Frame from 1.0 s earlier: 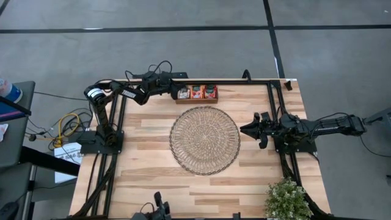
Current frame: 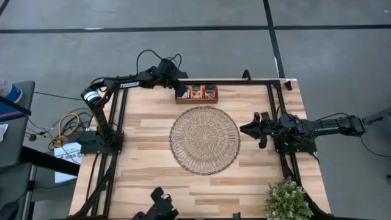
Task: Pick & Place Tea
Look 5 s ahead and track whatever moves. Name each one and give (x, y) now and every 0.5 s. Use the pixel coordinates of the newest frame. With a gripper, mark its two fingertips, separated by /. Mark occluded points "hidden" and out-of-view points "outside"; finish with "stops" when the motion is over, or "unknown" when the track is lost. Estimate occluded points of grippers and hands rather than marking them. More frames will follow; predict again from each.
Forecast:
robot's left gripper: (182, 83)/(184, 85) (181, 84)/(183, 86) (178, 86)/(181, 88) (181, 82)/(183, 84) (179, 84)/(181, 86) (179, 86)/(181, 88) (176, 83)/(178, 86) (173, 102)/(174, 105) (156, 118)/(155, 121) stops
robot's right gripper: (240, 130)/(240, 128) (240, 131)/(240, 128) (240, 131)/(240, 128) (240, 131)/(240, 128) (240, 131)/(240, 128) (240, 131)/(240, 128) (240, 131)/(240, 128) (244, 134)/(243, 132) (248, 133)/(246, 130) (248, 133)/(246, 130) (245, 128)/(245, 125)

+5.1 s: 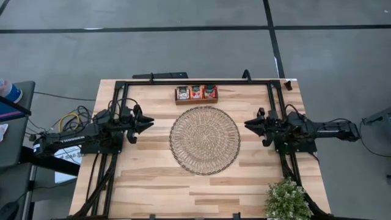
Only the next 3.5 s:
robot's right gripper: (245, 126)/(244, 124) (243, 133)/(243, 130) (244, 135)/(243, 133) stops

